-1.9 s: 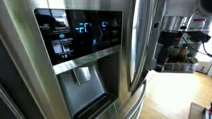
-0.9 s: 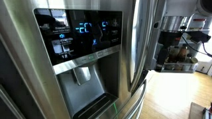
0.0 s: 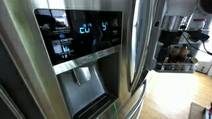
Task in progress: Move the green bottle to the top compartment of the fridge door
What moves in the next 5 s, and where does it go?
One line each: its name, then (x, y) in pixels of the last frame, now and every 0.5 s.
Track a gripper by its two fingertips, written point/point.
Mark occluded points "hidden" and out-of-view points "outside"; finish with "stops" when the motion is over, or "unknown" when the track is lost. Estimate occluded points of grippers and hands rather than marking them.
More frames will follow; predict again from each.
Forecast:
gripper: (161, 63)/(158, 69) (173, 44)/(168, 50) (186, 25)/(179, 34) (187, 20)/(178, 30) (188, 16)/(179, 27) (188, 16)/(177, 25) (189, 16)/(177, 25) (187, 16)/(175, 23) (186, 16)/(174, 21) (189, 17)/(176, 21) (186, 21)/(174, 25)

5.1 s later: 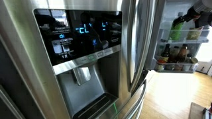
green bottle: (177, 28) (175, 27) (175, 27) (179, 22) (186, 19) (196, 9) (203, 1) hidden hidden hidden hidden
gripper: (185, 21)/(174, 26) (181, 23)/(172, 26) (179, 21)/(172, 26) (181, 15)/(174, 23) (184, 10)/(179, 20) (197, 1)/(193, 14) outside outside outside outside outside

